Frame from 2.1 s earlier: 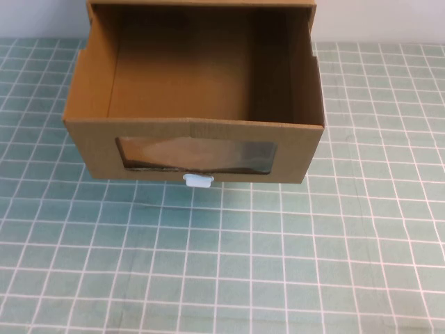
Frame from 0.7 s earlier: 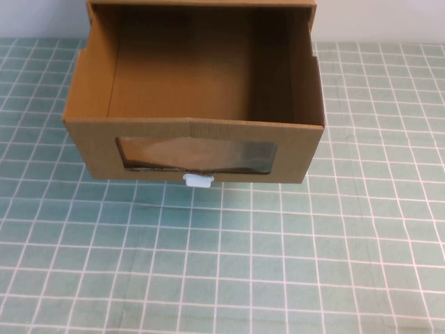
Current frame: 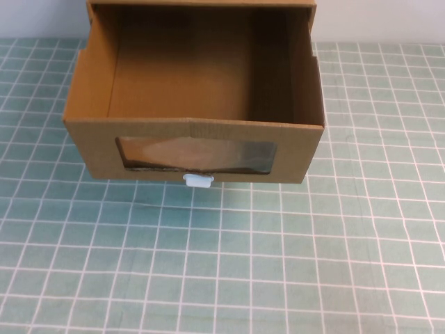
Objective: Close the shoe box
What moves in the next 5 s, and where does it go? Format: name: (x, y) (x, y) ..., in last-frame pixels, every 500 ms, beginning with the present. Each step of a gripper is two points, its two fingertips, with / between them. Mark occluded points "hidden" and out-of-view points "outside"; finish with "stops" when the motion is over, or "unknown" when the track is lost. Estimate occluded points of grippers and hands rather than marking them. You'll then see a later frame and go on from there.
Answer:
brown cardboard shoe box drawer: (195, 94) (195, 94) (195, 94) (195, 94) (195, 94) (195, 94) (195, 94) (195, 95) (197, 78) (199, 62) (202, 57)
right gripper: outside outside outside outside outside (341, 99)/(343, 109) (248, 159)/(245, 166) (194, 172)/(191, 179) (198, 138)/(195, 144) (202, 103)/(199, 110) (199, 86)/(196, 92)

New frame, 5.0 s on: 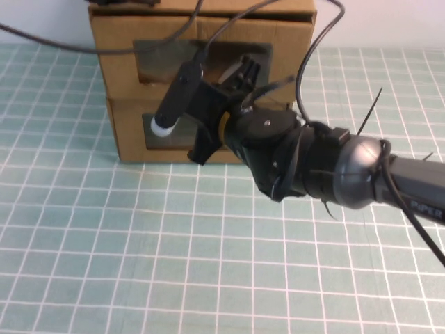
brown cardboard shoe box drawer: (202, 57) (202, 55) (202, 47) stops
right gripper: (199, 86)/(196, 92) (198, 80)/(195, 86) (206, 75)/(203, 82) outside outside outside outside outside outside outside outside

